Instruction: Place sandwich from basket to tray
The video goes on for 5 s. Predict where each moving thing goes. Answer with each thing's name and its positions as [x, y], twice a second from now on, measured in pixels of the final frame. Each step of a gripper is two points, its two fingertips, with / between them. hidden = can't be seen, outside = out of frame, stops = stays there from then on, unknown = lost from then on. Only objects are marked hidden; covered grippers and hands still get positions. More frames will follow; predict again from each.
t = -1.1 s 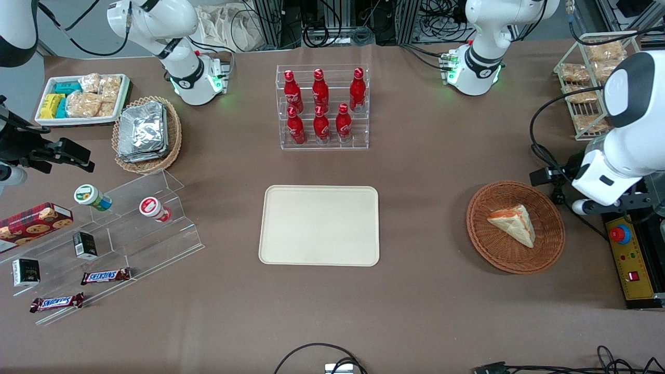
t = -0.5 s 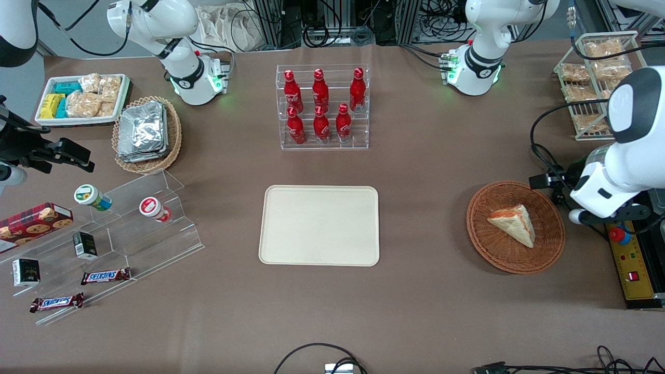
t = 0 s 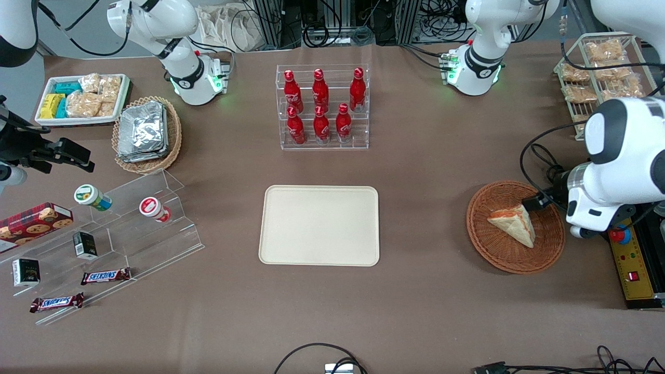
triangular sandwich: [513, 224] [513, 224] [513, 224] [513, 224] [513, 224] [517, 226] [496, 222] [455, 214] [385, 232] [363, 235] [359, 234]
gripper: [526, 203]/[555, 186] [525, 223]/[543, 200] [518, 228]/[533, 204] [511, 227]/[527, 204] [504, 225]/[514, 211] [509, 223]/[512, 218] [525, 207]/[529, 203] [459, 198]/[464, 196] [383, 217]/[388, 216] [362, 222]/[366, 222] [358, 216]/[374, 214]

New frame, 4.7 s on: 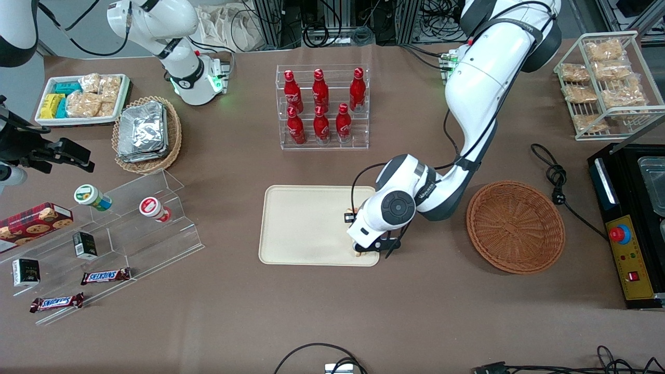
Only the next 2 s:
gripper: [359, 220]/[364, 219] [358, 214]/[383, 212] [393, 212]/[423, 206] [430, 182]/[462, 177] [491, 157]/[526, 154]

